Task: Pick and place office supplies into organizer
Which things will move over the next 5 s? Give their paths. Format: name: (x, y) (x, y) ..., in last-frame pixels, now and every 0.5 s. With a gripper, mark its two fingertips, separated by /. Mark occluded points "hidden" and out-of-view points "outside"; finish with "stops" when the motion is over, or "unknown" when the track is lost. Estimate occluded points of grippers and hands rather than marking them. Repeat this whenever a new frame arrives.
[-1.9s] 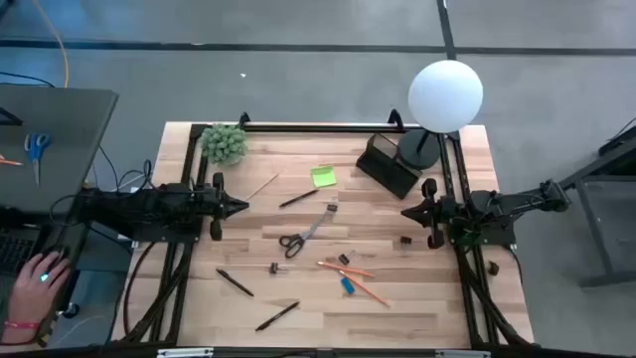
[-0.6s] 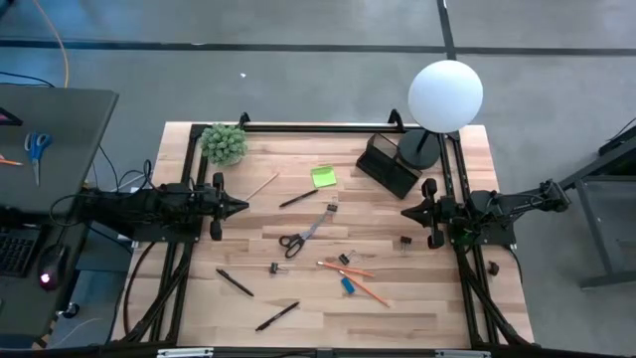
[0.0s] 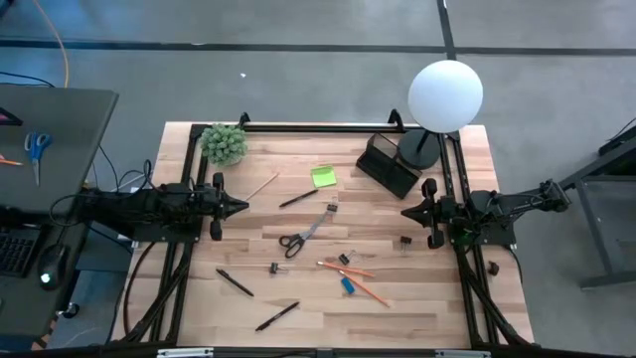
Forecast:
robot's left gripper: (249, 206)/(249, 206) (249, 206)/(249, 206) (249, 206)/(249, 206) (249, 206)/(249, 206) (249, 206)/(249, 206) (249, 204)/(249, 204) (244, 193)/(244, 194) (225, 180)/(225, 181) (227, 190)/(227, 191) (266, 199)/(266, 200) (274, 207)/(274, 208)
robot's right gripper: (401, 213)/(401, 213) (401, 213)/(401, 213) (401, 213)/(401, 213) (401, 213)/(401, 213) (401, 213)/(401, 213) (401, 213)/(401, 213) (401, 210)/(401, 210) (401, 201)/(401, 201) (407, 188)/(407, 188) (405, 185)/(405, 185) (383, 177)/(383, 177)

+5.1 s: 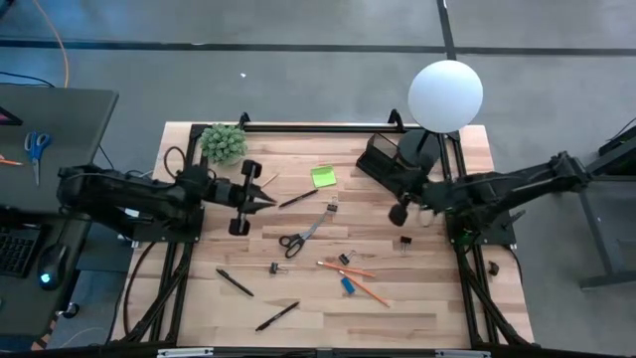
robot's left gripper: (277, 203)/(277, 204) (288, 202)/(288, 203) (296, 196)/(296, 197) (297, 192)/(296, 203) stops
robot's right gripper: (380, 180)/(380, 179) (393, 227)/(401, 219) (407, 240)/(417, 233) (409, 246)/(421, 239) (407, 241)/(422, 234) (401, 239)/(416, 234) (402, 242)/(417, 237) (397, 241)/(413, 238) (399, 243)/(412, 240) (398, 236)/(408, 234) (384, 225)/(392, 222)

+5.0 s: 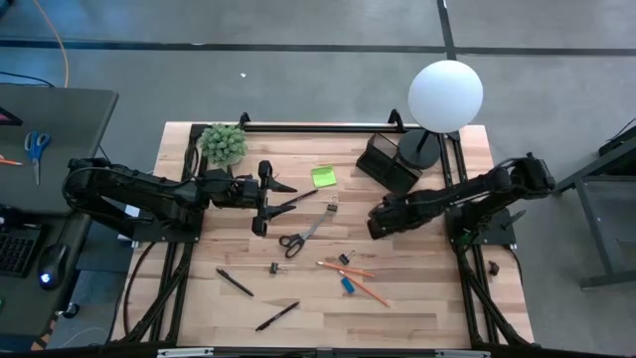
robot's right gripper: (384, 225)/(392, 222) (367, 169)/(375, 163) (370, 153)/(376, 145) (371, 155)/(377, 147) (371, 158)/(377, 150) (368, 163)/(377, 150) (356, 172)/(365, 159) (360, 170)/(371, 157) (360, 167)/(370, 156) (367, 165)/(377, 154) (338, 178)/(347, 165)

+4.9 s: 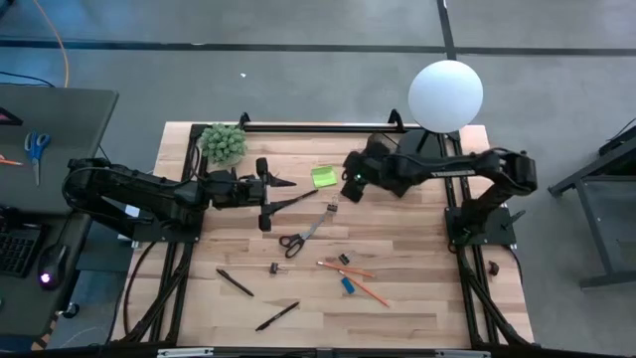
black-handled scissors: (301, 238) (301, 238) (301, 238) (301, 238) (301, 238) (301, 238) (301, 238) (301, 238) (302, 237) (311, 218) (342, 172)
robot's left gripper: (297, 186)/(298, 200) (295, 186)/(296, 200) (279, 184)/(281, 197) (270, 189)/(273, 200) (266, 194)/(270, 204) (268, 192)/(271, 203) stops
robot's right gripper: (345, 176)/(354, 162) (327, 192)/(335, 178) (313, 214)/(315, 198) (298, 241)/(294, 227) (296, 249)/(292, 240) (296, 252)/(295, 251) (296, 256)/(293, 251) (297, 253)/(295, 249) (297, 253)/(297, 253) (299, 238)/(299, 238) (327, 173)/(327, 173)

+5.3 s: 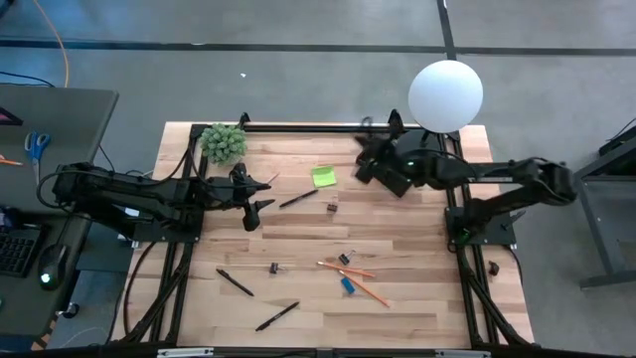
black-handled scissors: (374, 138) (386, 129) (385, 128) (381, 130) (378, 134) (376, 138) stops
robot's right gripper: (355, 138)/(356, 138) (373, 122)/(373, 122) (368, 121)/(368, 121) (365, 125)/(366, 124) (364, 128)/(368, 124) (358, 133)/(362, 128) (362, 145)/(367, 140) (366, 139)/(371, 135) (369, 135)/(373, 131) stops

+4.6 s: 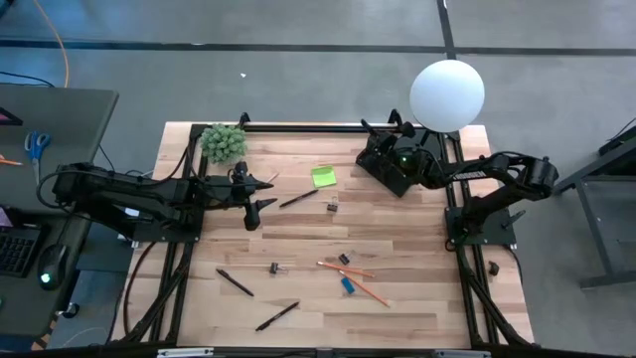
robot's right gripper: (370, 133)/(372, 132) (364, 133)/(365, 132) (370, 132)/(371, 131) (373, 134)/(378, 129) (350, 152)/(355, 146) (329, 198)/(331, 191) (320, 197)/(322, 190) (311, 201)/(311, 194) (326, 213)/(326, 206) (325, 203)/(324, 195) (332, 199)/(332, 192)

